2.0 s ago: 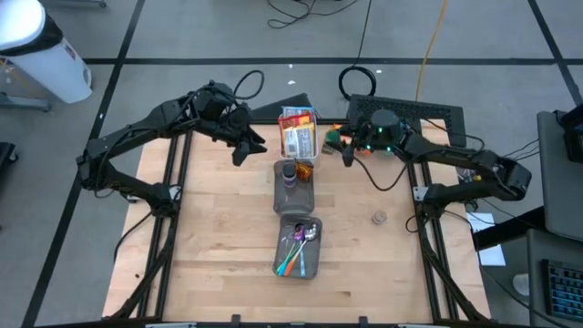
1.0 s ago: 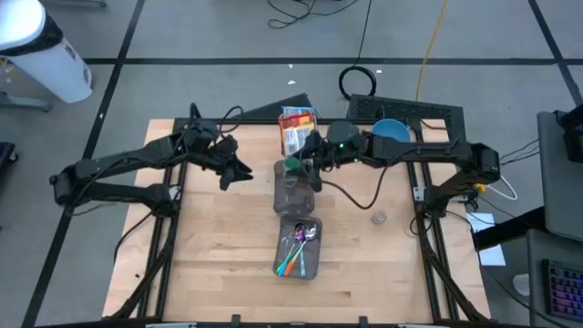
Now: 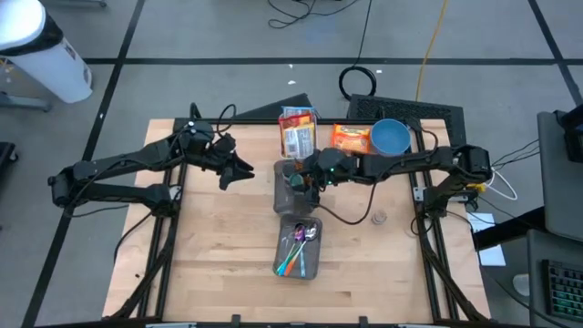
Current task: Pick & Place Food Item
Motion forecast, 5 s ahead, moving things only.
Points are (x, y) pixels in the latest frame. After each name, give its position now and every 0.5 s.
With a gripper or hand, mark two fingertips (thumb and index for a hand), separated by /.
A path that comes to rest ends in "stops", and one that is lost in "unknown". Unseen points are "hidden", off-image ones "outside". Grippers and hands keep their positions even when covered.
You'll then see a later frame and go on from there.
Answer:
robot's left gripper: (254, 169)/(255, 176) (254, 168)/(255, 174) (254, 168)/(255, 173) (255, 166)/(257, 171) (256, 164)/(257, 170) (256, 164)/(257, 170) (256, 164)/(257, 170) (256, 164)/(257, 170) (258, 161)/(259, 166) stops
robot's right gripper: (290, 186)/(293, 176) (294, 184)/(298, 174) (298, 183)/(302, 173) (299, 183)/(303, 173) (297, 184)/(301, 174) (297, 184)/(301, 174) (296, 186)/(302, 172) (299, 180)/(304, 165) (314, 160)/(320, 147) (325, 148)/(325, 147) (331, 173)/(331, 173)

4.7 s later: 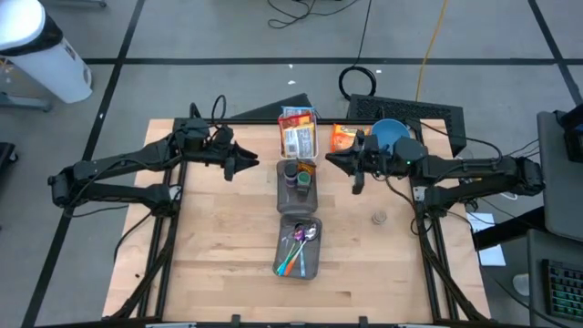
robot's left gripper: (259, 157)/(260, 162) (260, 163)/(261, 165) (263, 145)/(263, 144) (259, 126)/(258, 127) (258, 132)/(254, 137) (258, 142)/(253, 148) (261, 139)/(259, 145) (262, 137)/(261, 143) (263, 139)/(262, 145) (270, 144)/(270, 149) (271, 144)/(271, 149)
robot's right gripper: (326, 155)/(326, 155) (332, 179)/(332, 179) (334, 184)/(334, 184) (333, 182)/(333, 181) (338, 167)/(332, 160) (365, 174)/(362, 168) (378, 216)/(379, 208) (382, 221)/(383, 213) (377, 219)/(379, 211) (377, 224)/(380, 214) (377, 221)/(381, 206)

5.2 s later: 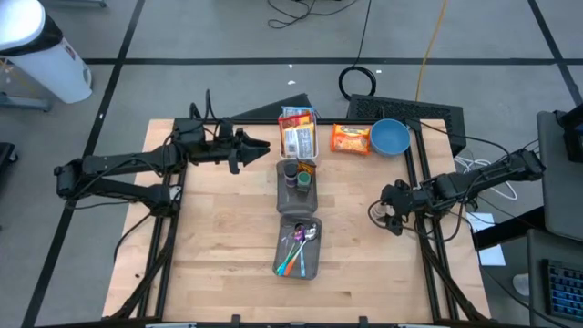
small clear shaker: (379, 213) (379, 212) (381, 211) (378, 210) (378, 210) (373, 209) (363, 195) (343, 178) (316, 183) (289, 189) hidden
robot's left gripper: (271, 144)/(270, 149) (271, 144)/(271, 149) (271, 145)/(270, 150) (271, 145)/(270, 149) (271, 145)/(270, 149) (271, 145)/(271, 150) (271, 145)/(271, 150) (270, 146)/(270, 152) (266, 149)/(265, 155) (261, 142)/(259, 147) (260, 141)/(258, 146)
robot's right gripper: (377, 220)/(381, 206) (377, 218)/(381, 204) (380, 216)/(383, 201) (378, 216)/(383, 203) (376, 216)/(382, 205) (374, 213)/(378, 205) (359, 203)/(363, 195) (337, 176)/(339, 167) (297, 177)/(299, 168) (284, 196)/(285, 185) (286, 197)/(286, 186)

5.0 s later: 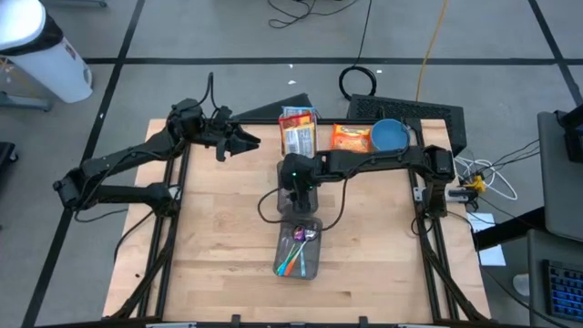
robot's left gripper: (260, 141)/(258, 146) (260, 141)/(258, 146) (260, 141)/(258, 146) (260, 141)/(258, 146) (261, 143)/(259, 148) (269, 158)/(269, 165) stops
robot's right gripper: (286, 197)/(286, 186) (287, 206)/(286, 195) (285, 204)/(285, 193) (288, 201)/(287, 190) (296, 200)/(296, 189) (300, 195)/(301, 184) (303, 207)/(304, 197) stops

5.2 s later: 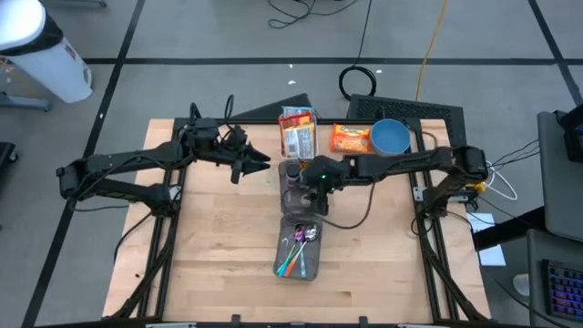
robot's left gripper: (271, 160)/(270, 166) (271, 158)/(271, 164) (271, 158)/(271, 164) (271, 158)/(271, 164) (271, 158)/(271, 164) (271, 158)/(271, 164) (271, 153)/(272, 158) (272, 147)/(273, 151) (272, 142)/(273, 146) stops
robot's right gripper: (303, 199)/(305, 188) (290, 178)/(293, 168) (288, 168)/(291, 159) (290, 175)/(293, 169) (306, 171)/(303, 164) (337, 161)/(338, 153) (342, 168)/(344, 160) (341, 146)/(346, 139) (332, 148)/(337, 142) (331, 143)/(337, 138) (326, 171)/(332, 163)

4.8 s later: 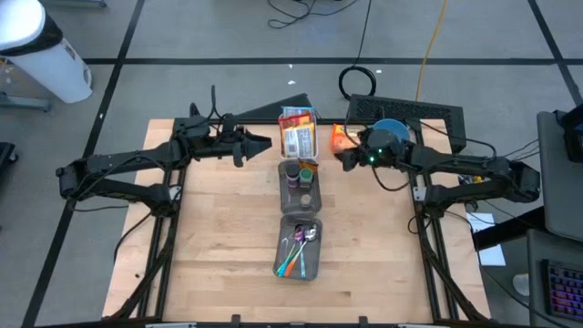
orange snack packet: (351, 139) (351, 139) (351, 139) (351, 139) (351, 139) (351, 139) (351, 140) (351, 148) (353, 158) stops
human hand: outside outside outside outside (359, 318)/(356, 303) (363, 317)/(366, 306) (371, 305)/(379, 290) (374, 312)/(383, 298) (376, 324)/(385, 315) outside outside
robot's right gripper: (333, 153)/(343, 150) (328, 173)/(333, 161) (332, 145)/(336, 135) (340, 138)/(344, 129) (331, 118)/(336, 110) (343, 120)/(348, 112) (345, 123)/(349, 115) (358, 139)/(360, 131) (356, 152)/(358, 146) (357, 153)/(359, 146) (351, 133)/(355, 126)

